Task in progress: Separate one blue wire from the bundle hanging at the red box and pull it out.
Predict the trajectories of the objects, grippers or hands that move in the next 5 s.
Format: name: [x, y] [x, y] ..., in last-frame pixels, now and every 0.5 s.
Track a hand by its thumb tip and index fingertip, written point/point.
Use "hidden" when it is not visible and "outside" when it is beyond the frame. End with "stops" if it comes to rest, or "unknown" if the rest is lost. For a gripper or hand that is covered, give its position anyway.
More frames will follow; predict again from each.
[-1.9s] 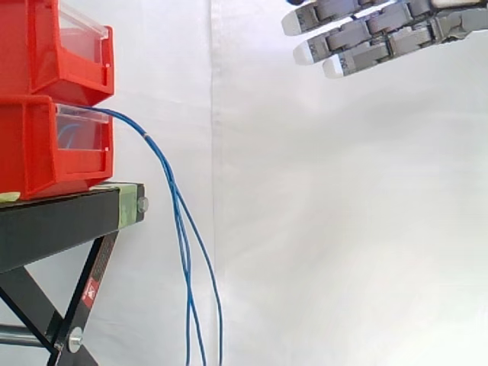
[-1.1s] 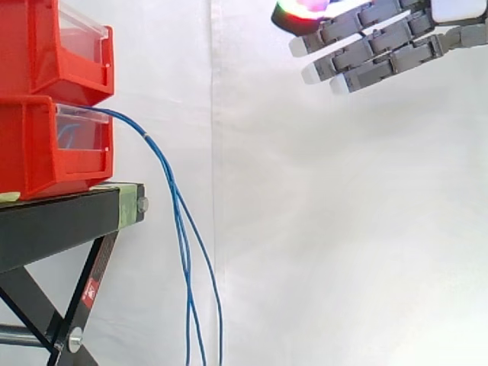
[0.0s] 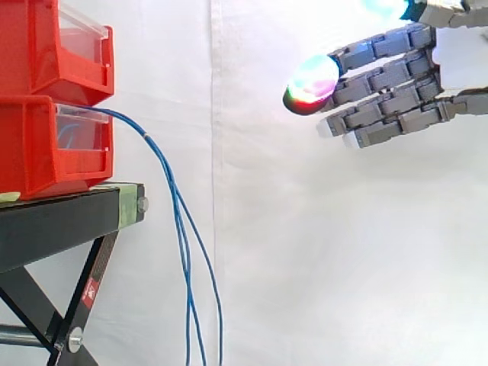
five-fingered robot hand: [366, 3]/[290, 93] [340, 54]/[270, 137] [311, 97]/[247, 172] [279, 120]/[218, 189] [245, 136]/[188, 198] [201, 141]/[145, 203] [171, 125]/[120, 188] [162, 122]/[116, 181] [152, 128]/[109, 182] [144, 131]/[105, 181] [143, 128]/[107, 175]

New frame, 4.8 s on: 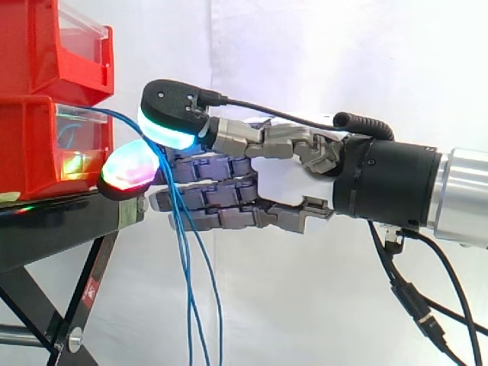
five-fingered robot hand: [143, 128]/[105, 178] [143, 128]/[110, 172] [142, 128]/[116, 167] [141, 129]/[119, 164] [140, 132]/[119, 167] [141, 131]/[121, 166] [146, 120]/[125, 154] [146, 121]/[125, 154] [143, 125]/[122, 159] [140, 130]/[120, 163] [138, 130]/[118, 163]

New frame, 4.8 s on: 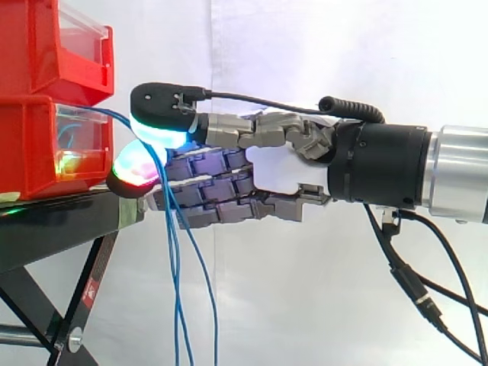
blue wire bundle: [169, 206] [169, 206] [168, 206] [167, 206] [170, 206] [180, 205] [185, 207] [190, 209] [194, 210] stops
five-fingered robot hand: [138, 133]/[119, 165] [137, 127]/[116, 160] [136, 129]/[114, 161] [134, 133]/[113, 162] [135, 133]/[114, 161] [141, 130]/[118, 158] [145, 138]/[123, 165] [150, 146]/[128, 171] [155, 152]/[133, 176] [159, 157]/[138, 180] [162, 161]/[142, 184]

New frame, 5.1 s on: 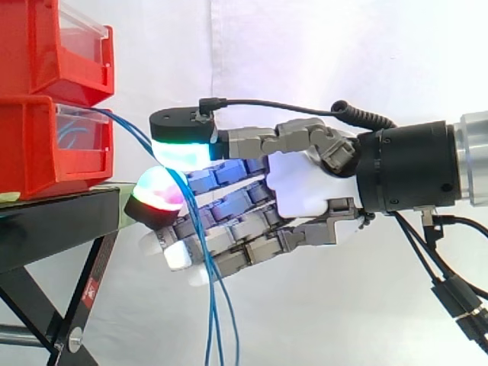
blue wire bundle: [196, 213] [231, 210] [243, 205] [253, 204] [256, 202] [279, 177] [318, 146] [329, 144] stops
five-fingered robot hand: [163, 162]/[143, 185] [163, 164]/[143, 186] [163, 165]/[144, 187] [165, 168]/[149, 190] [167, 165]/[152, 188] [180, 129]/[166, 152] [206, 80]/[195, 102] [217, 77]/[208, 95] [217, 80]/[210, 95] [217, 72]/[210, 94] [217, 71]/[211, 94]

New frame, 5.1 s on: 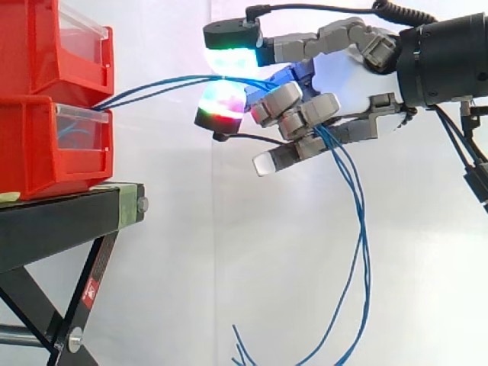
five-fingered robot hand: [217, 70]/[211, 94] [217, 72]/[211, 94] [217, 73]/[213, 93] [217, 73]/[214, 92] [216, 72]/[214, 91] [216, 72]/[215, 91] [217, 74]/[216, 92] [220, 84]/[214, 93] [218, 79]/[212, 93] [214, 68]/[212, 91] [214, 70]/[211, 92]

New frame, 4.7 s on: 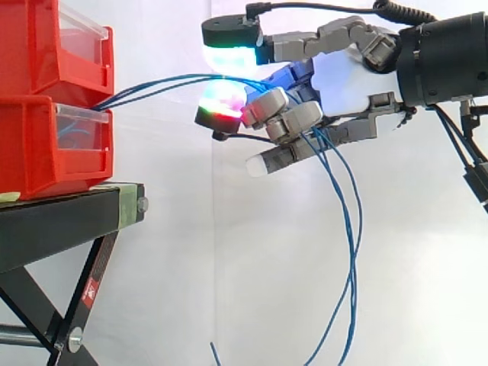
five-fingered robot hand: [214, 68]/[212, 91] [213, 72]/[210, 92] [214, 72]/[209, 93] [213, 71]/[208, 95] [213, 70]/[208, 96] [214, 74]/[208, 96] [215, 79]/[207, 97] [213, 72]/[206, 97] [211, 64]/[205, 97] [213, 77]/[204, 95] [210, 71]/[202, 93]

